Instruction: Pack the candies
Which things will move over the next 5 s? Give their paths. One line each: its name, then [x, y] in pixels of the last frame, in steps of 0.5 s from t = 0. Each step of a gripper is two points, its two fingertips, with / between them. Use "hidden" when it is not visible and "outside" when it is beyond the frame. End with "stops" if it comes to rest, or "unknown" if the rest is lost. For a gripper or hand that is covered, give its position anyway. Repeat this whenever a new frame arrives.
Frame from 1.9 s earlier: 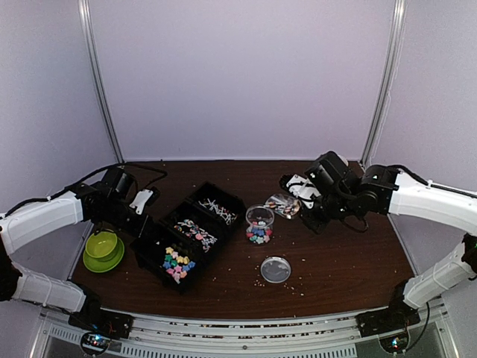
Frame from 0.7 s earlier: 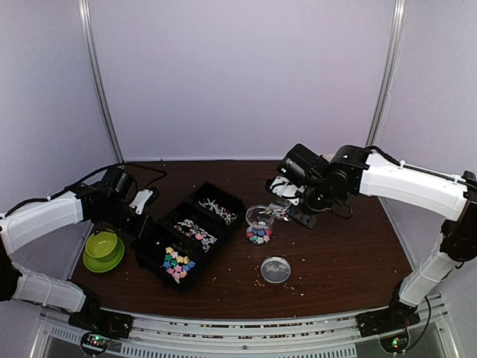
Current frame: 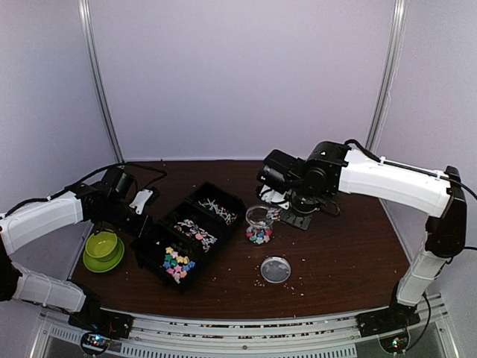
metal scoop: [273, 212] [270, 208] [265, 207] [244, 212] [218, 223] [203, 235] [195, 242] [191, 246] [189, 245] stops
robot's right gripper: [296, 215]/[297, 212] [295, 211]/[296, 209] [292, 209]/[293, 207] [269, 209]/[270, 206] [237, 226]/[238, 223] [238, 220]/[238, 217] [233, 223]/[232, 220] [229, 230]/[228, 228] [223, 233]/[222, 230] [217, 234]/[216, 232] [225, 231]/[224, 228]

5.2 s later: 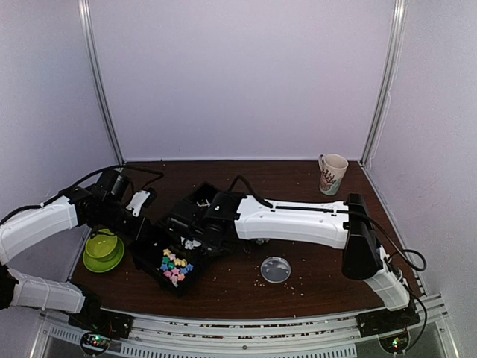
metal scoop: [187, 244] [188, 243] [192, 237] [197, 237] [187, 232] [185, 236] [187, 233] [192, 229] [198, 214] [223, 196] [263, 199]
clear plastic jar: [259, 225] [259, 225] [259, 225] [259, 225] [259, 225] [260, 225] [262, 227] [268, 230] stops
robot's right gripper: [224, 231]/[224, 228] [212, 240]/[212, 237] [211, 242]/[212, 239] [223, 244]/[224, 242] [205, 243]/[206, 241] [201, 247]/[202, 245] [204, 249]/[205, 247] [216, 241]/[217, 239] [221, 226]/[223, 224] [251, 212]/[252, 210] [290, 213]/[292, 210]

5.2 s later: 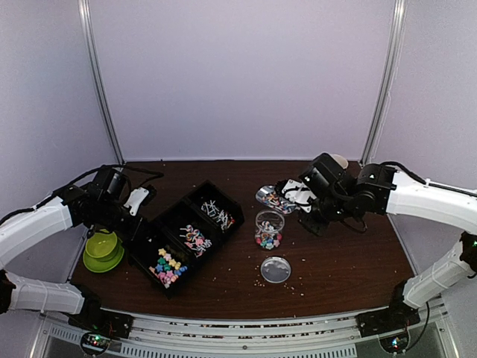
metal scoop: [277, 200] [291, 206] [291, 209] [289, 213] [284, 216] [279, 216] [274, 217] [271, 217] [272, 208] [269, 198] [258, 190]
robot's right gripper: [301, 216]/[303, 214] [316, 221]/[318, 218] [317, 220]/[319, 218] [315, 223]/[316, 221] [312, 224]/[313, 222] [310, 223]/[311, 221] [310, 222]/[310, 219] [311, 218]/[312, 215] [308, 212]/[308, 209] [299, 210]/[300, 207] [288, 202]/[290, 200]

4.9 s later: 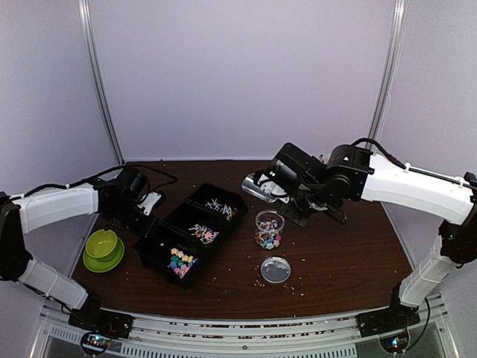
metal scoop: [259, 190] [256, 190] [253, 189] [237, 198] [221, 206] [221, 207] [223, 210] [225, 213] [228, 216] [230, 218] [232, 217]
robot's left gripper: [155, 234]/[157, 235] [155, 237]/[158, 239] [147, 231]/[159, 237] [157, 193]/[169, 200] [189, 199]/[199, 206] [191, 195]/[200, 202] [199, 196]/[208, 202] [212, 203]/[213, 204] [213, 208]/[214, 208] stops
robot's right gripper: [289, 203]/[291, 200] [286, 200]/[287, 198] [283, 202]/[284, 199] [262, 220]/[263, 217] [250, 221]/[252, 218] [258, 213]/[260, 210] [253, 222]/[254, 219] [252, 229]/[254, 226] [251, 230]/[254, 225] [251, 229]/[255, 220] [257, 234]/[261, 225]

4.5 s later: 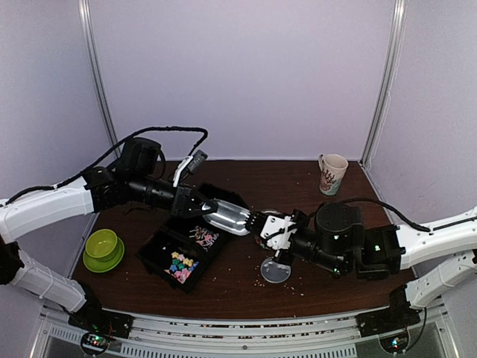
metal scoop: [230, 218] [231, 217] [233, 217] [233, 219] [236, 218] [246, 206] [252, 212] [255, 210] [254, 207] [246, 211] [237, 220]
black three-compartment candy tray: [192, 236] [192, 236] [192, 236] [192, 236] [192, 236] [192, 236] [192, 236] [192, 236] [190, 240] [184, 250] [180, 258]
robot's left gripper: [216, 209]/[216, 209] [216, 207]/[217, 208] [218, 208]/[218, 208] [220, 210]/[220, 210] [181, 186]/[192, 188] [164, 198]/[181, 204] [171, 208]/[184, 213] [177, 217]/[187, 221] [181, 222]/[183, 223] [170, 236]/[172, 237] [169, 238]/[171, 240]
robot's right gripper: [251, 228]/[255, 219] [257, 235]/[261, 225] [257, 230]/[260, 223] [257, 231]/[258, 228] [260, 231]/[261, 228] [269, 219]/[270, 216] [274, 223]/[276, 220] [278, 222]/[280, 219] [278, 215]/[280, 212] [268, 214]/[270, 212] [257, 229]/[258, 226]

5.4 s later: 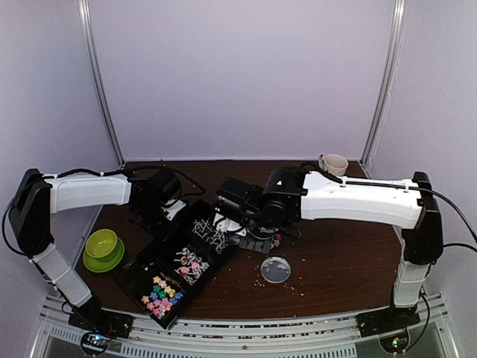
metal scoop: [229, 229] [222, 233] [216, 236] [213, 234] [210, 234] [206, 233] [203, 232] [203, 231] [206, 228] [211, 226] [221, 218]
robot's right gripper: [253, 235]/[253, 233] [253, 237]/[253, 235] [247, 238]/[247, 235] [240, 239]/[241, 237] [228, 239]/[229, 236] [220, 240]/[221, 238] [216, 242]/[217, 240] [218, 241]/[219, 239] [221, 238]/[223, 236] [229, 234]/[230, 232] [238, 227]/[240, 225]

